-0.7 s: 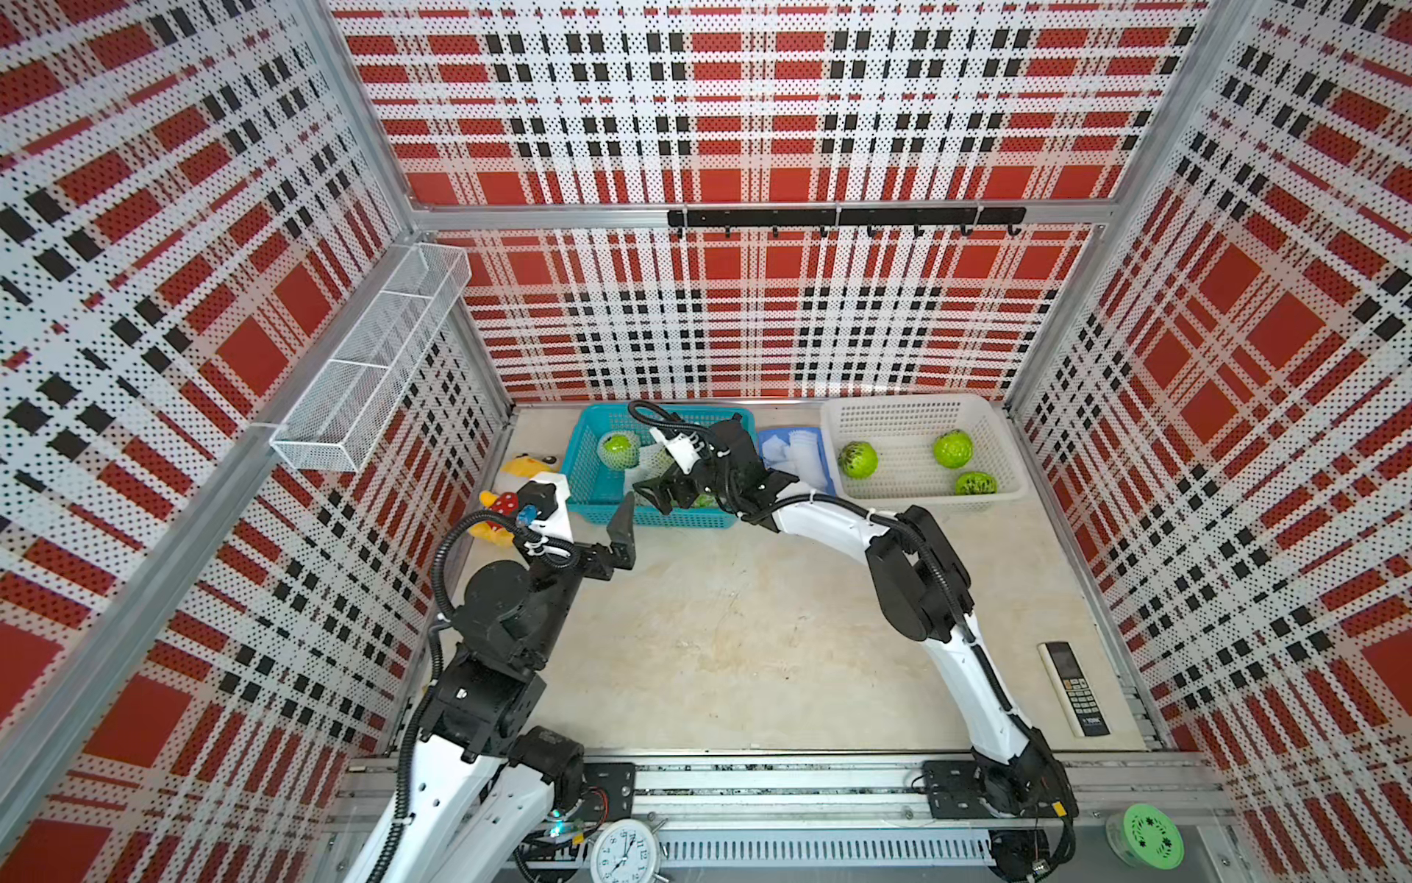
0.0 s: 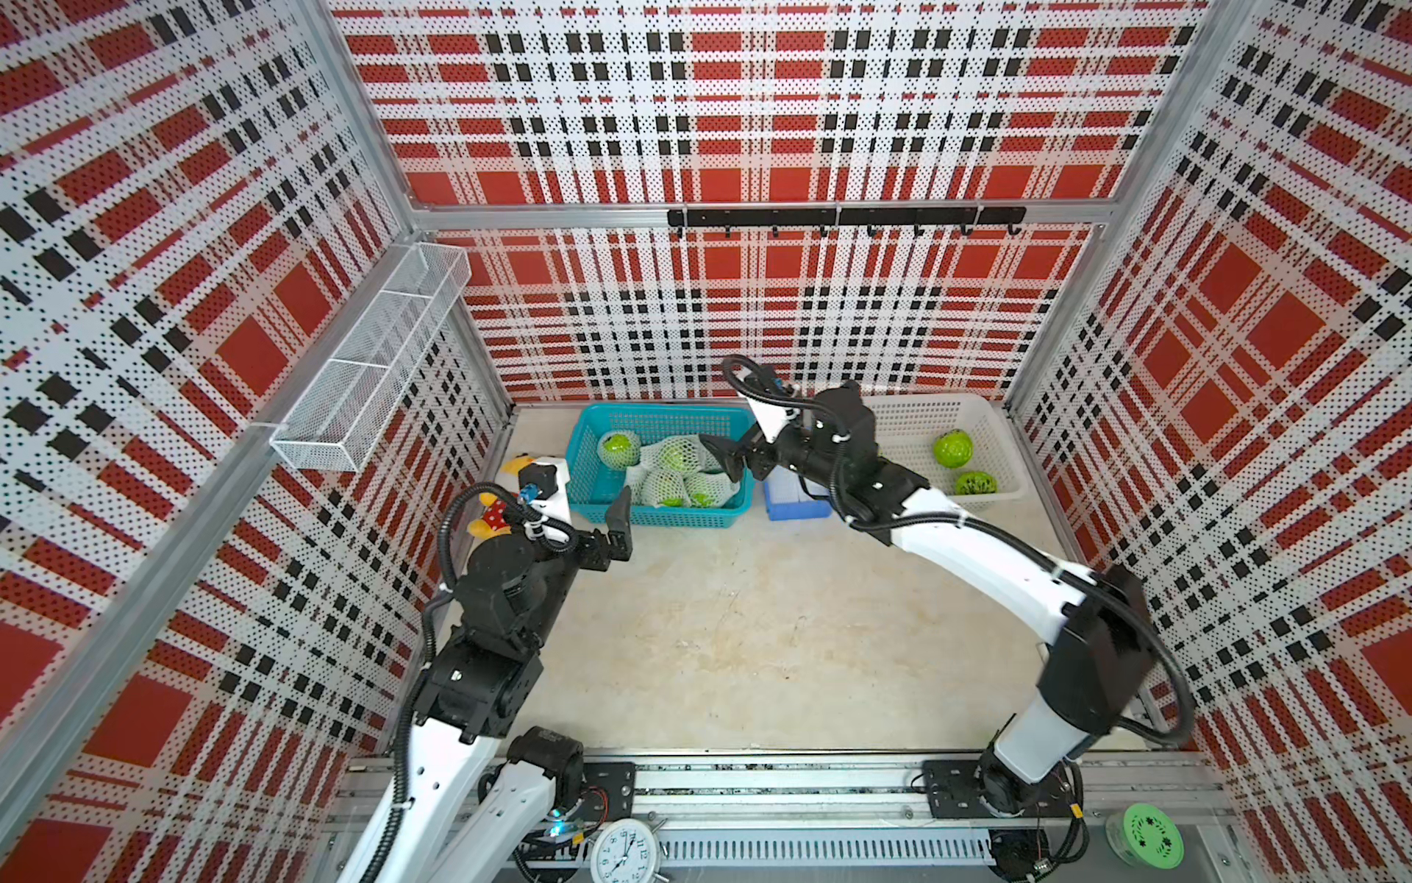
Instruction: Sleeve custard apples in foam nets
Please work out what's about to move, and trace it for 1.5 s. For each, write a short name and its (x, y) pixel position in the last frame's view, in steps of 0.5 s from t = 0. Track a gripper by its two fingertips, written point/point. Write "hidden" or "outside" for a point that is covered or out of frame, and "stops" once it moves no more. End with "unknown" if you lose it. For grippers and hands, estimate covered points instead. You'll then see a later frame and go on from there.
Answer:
robot's left gripper: (559, 483)/(628, 490) (542, 558)/(602, 549) (575, 528)/(629, 529) (582, 514)/(634, 518)
robot's right gripper: (701, 437)/(742, 395) (912, 509)/(975, 501) (921, 528)/(976, 528) (919, 516)/(972, 516)

